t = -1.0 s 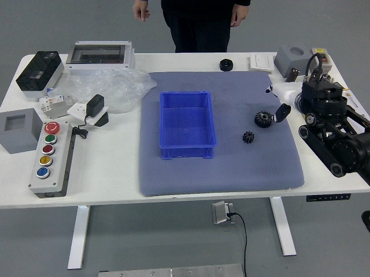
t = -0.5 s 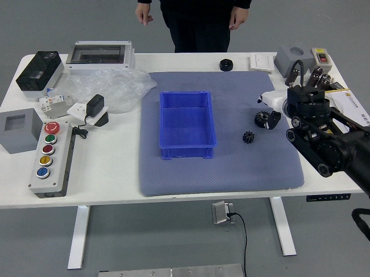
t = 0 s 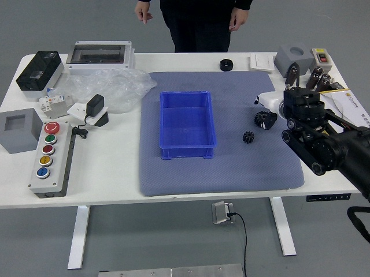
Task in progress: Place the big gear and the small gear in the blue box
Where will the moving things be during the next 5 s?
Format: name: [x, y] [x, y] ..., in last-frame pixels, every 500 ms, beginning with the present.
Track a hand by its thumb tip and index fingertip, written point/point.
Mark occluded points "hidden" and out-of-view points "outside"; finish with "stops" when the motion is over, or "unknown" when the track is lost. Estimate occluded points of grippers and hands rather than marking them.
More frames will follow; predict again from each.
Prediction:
big black gear: [264, 119] [264, 119] [264, 119] [264, 119] [269, 112] [275, 95] [249, 80] [201, 82] [185, 107] [175, 125] [177, 125]
white robot hand: [263, 126]/[256, 103] [265, 128]/[259, 107] [265, 129]/[259, 109] [265, 128]/[260, 110] [270, 121]/[267, 103] [276, 106]/[272, 85] [251, 93]/[245, 69] [206, 95]/[197, 70] [191, 114]/[182, 92] [186, 118]/[182, 76] [227, 119]/[231, 90]
human hand on the left: [151, 17]/[145, 24] [154, 15]/[147, 22] [154, 19]/[147, 25] [159, 22]/[153, 29] [173, 25]/[168, 32] [190, 27]/[187, 34] [195, 28]/[194, 34] [175, 18]/[173, 24] [163, 14]/[158, 21] [177, 23]/[174, 29] [179, 19]/[177, 25]
human hand on the right: [230, 29]/[233, 31] [231, 28]/[234, 29] [235, 28]/[238, 29] [247, 32]/[250, 33] [260, 43]/[264, 44] [270, 50]/[275, 52] [267, 50]/[272, 52] [238, 47]/[244, 51] [228, 47]/[232, 51] [243, 44]/[246, 47] [247, 42]/[249, 47]

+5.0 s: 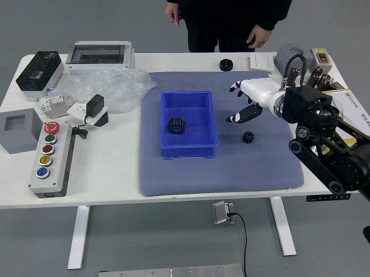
small black gear: [249, 137] [249, 137] [249, 137] [249, 137] [249, 137] [249, 136] [252, 128] [246, 97] [219, 88] [196, 108] [199, 127]
white robot hand: [227, 119]/[231, 90] [242, 138]/[245, 118] [245, 140]/[247, 125] [244, 142]/[246, 129] [247, 144]/[245, 132] [249, 143]/[245, 132] [251, 135]/[248, 124] [246, 104]/[242, 92] [220, 97]/[214, 83] [196, 112]/[190, 96] [193, 114]/[187, 80]
human hand on the left: [179, 19]/[177, 25] outside outside outside outside outside outside outside outside outside [179, 5]/[175, 10]
human hand on the right: [247, 42]/[249, 47] [258, 18]/[257, 20] outside outside [260, 1]/[264, 3] outside outside outside outside outside [258, 20]/[262, 18]

